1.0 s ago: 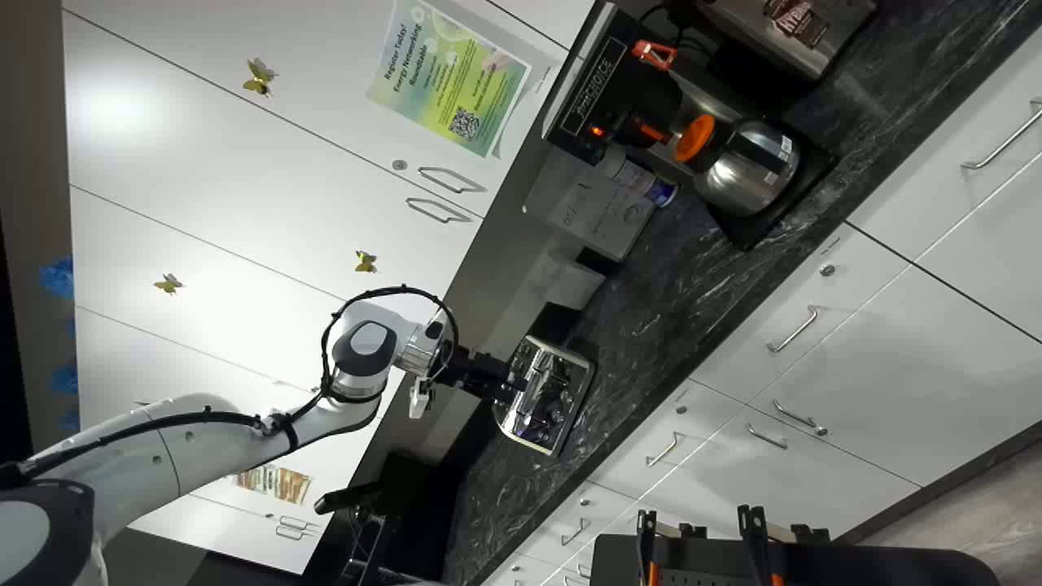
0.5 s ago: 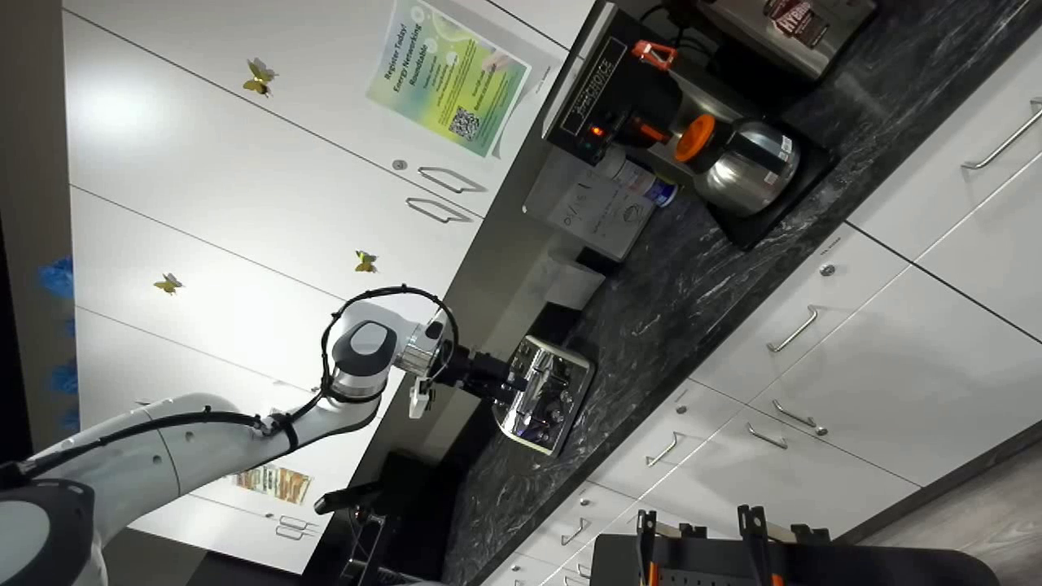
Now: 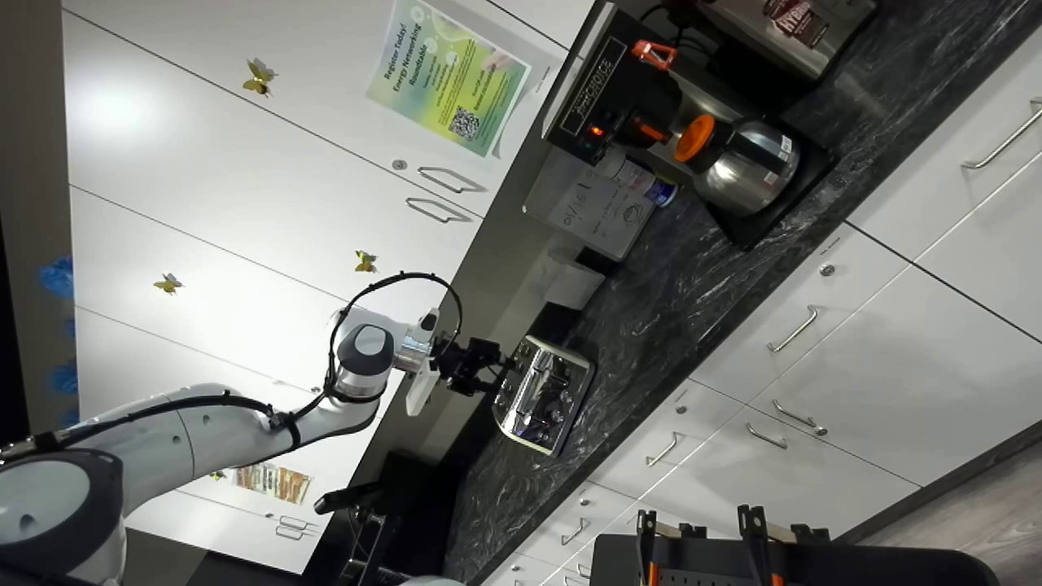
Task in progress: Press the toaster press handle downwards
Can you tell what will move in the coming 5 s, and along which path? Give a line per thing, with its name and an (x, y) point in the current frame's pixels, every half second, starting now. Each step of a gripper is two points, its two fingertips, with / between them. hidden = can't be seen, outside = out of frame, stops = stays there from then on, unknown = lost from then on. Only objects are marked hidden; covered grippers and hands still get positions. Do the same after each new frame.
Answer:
gripper: (514, 365)/(497, 389) (499, 375)/(482, 405) (501, 384)/(484, 415) (494, 383)/(483, 403) (497, 404)/(496, 407) (503, 405)/(503, 406) (519, 407)/(519, 407) (521, 406)/(521, 407) (517, 415)/(517, 416) (519, 414)/(519, 415) (527, 418)/(527, 419)

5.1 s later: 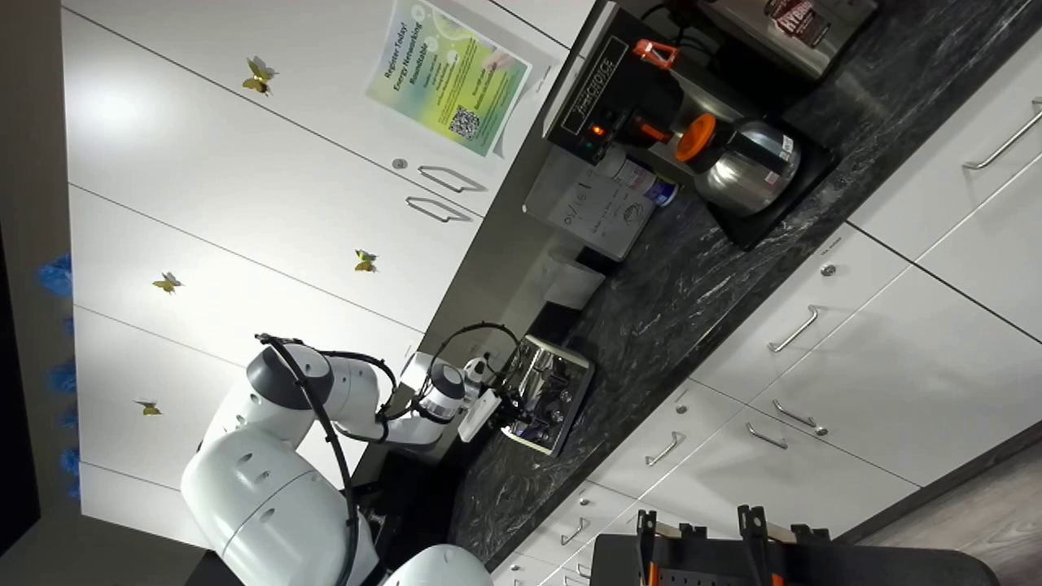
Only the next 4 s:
black toaster lever: (531, 412) (535, 414) (545, 420) stops
gripper: (528, 419)/(528, 419) (534, 418)/(534, 418) (542, 420)/(542, 420) (544, 420)/(544, 420) (544, 420)/(544, 420) (544, 420)/(544, 421) (541, 419)/(541, 420) (506, 423)/(506, 423) (480, 426)/(480, 426)

